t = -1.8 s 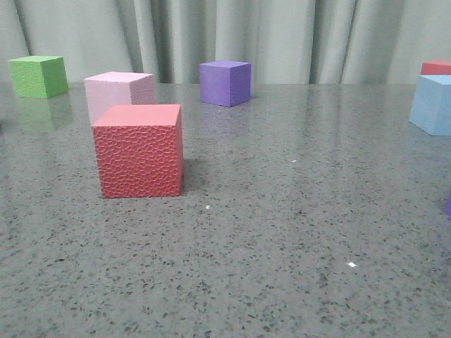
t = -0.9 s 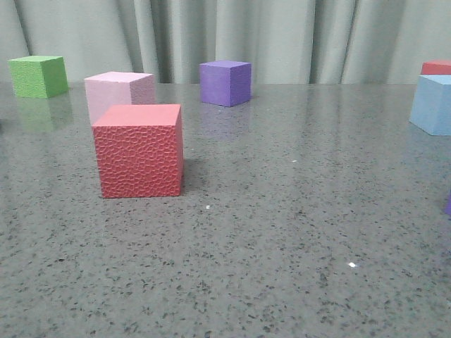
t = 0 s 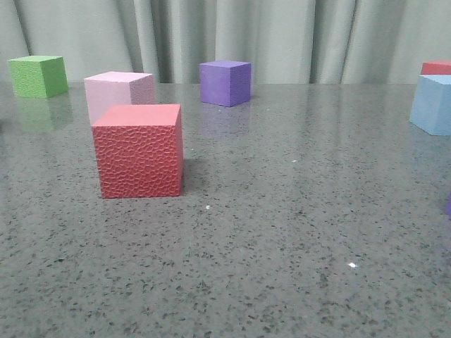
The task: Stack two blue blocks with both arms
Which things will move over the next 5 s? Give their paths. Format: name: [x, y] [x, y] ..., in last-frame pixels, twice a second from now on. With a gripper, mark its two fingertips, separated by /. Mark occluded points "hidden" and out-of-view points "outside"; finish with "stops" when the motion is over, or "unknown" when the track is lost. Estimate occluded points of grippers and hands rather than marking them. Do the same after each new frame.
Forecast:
robot's right gripper: outside outside outside outside outside outside outside outside [441, 47]/outside [427, 89]/outside [427, 101]/outside

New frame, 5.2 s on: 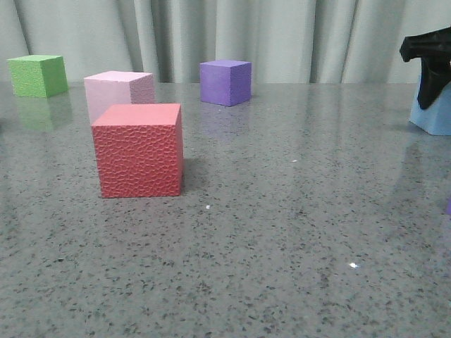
light blue block: [436, 104] [409, 39] [345, 61] [281, 83] [255, 95] [253, 102] [252, 105] stops
robot's right gripper: [427, 101]/outside [388, 36]/[431, 38] [295, 55]/[335, 62] [235, 65]/[273, 73] [233, 91]/[270, 97] [232, 91]/[271, 97] [226, 86]/[271, 95] [235, 54]/[282, 61] outside outside outside

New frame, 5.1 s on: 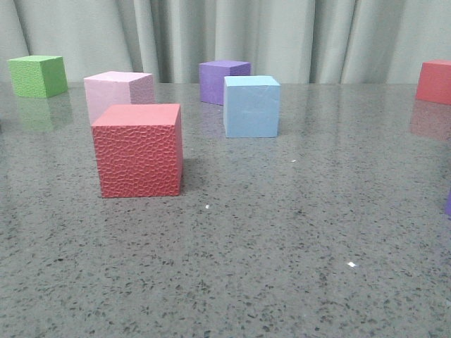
light blue block: hidden hidden hidden hidden hidden hidden hidden [0, 95] [23, 60] [80, 0] [171, 11]

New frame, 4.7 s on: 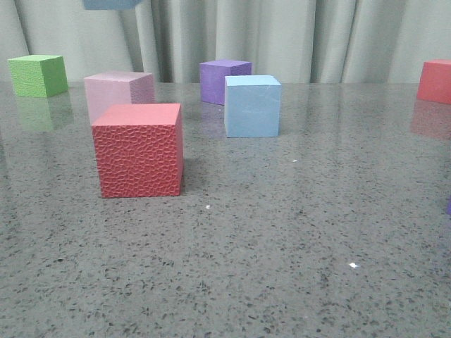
light blue block: [111, 0] [211, 18] [219, 23] [229, 28] [243, 29] [246, 31] [245, 36] [246, 46] [248, 47] [251, 50] [254, 53]
robot's left gripper: outside outside outside outside outside outside [217, 2]/outside [219, 13]/[255, 8] [220, 12]/[256, 7] [222, 12]/[262, 5] outside

